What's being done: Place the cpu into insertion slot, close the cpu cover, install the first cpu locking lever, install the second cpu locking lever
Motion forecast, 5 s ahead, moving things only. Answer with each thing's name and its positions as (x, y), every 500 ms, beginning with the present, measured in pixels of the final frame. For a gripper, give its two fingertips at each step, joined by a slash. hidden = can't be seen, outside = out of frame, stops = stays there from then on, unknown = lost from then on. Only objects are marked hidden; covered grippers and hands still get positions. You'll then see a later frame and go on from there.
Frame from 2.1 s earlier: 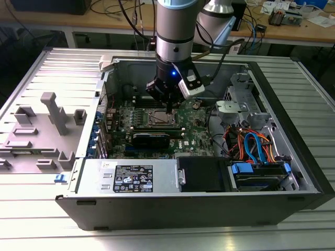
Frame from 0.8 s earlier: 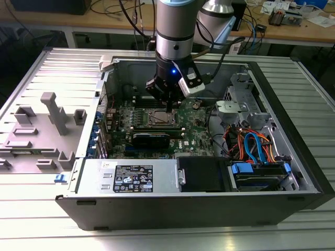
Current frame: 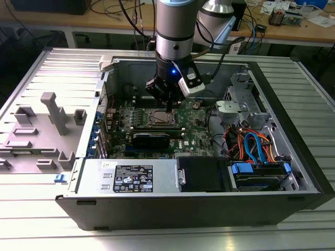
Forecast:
gripper: (169, 109)/(169, 109) (169, 109)/(169, 109) (169, 109)/(169, 109) (169, 111)/(168, 111) (168, 114)/(168, 114) (167, 114)/(167, 114) (165, 115)/(165, 115) (162, 116)/(162, 116) (159, 117)/(159, 117) (157, 118)/(156, 118) (155, 120)/(155, 120)

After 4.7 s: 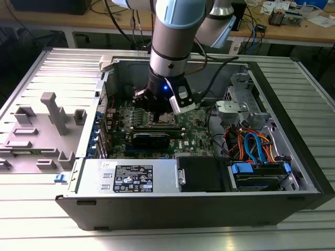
gripper: (156, 119)/(156, 119) (154, 122)/(154, 122) (152, 123)/(151, 123) (151, 123)/(151, 123) stops

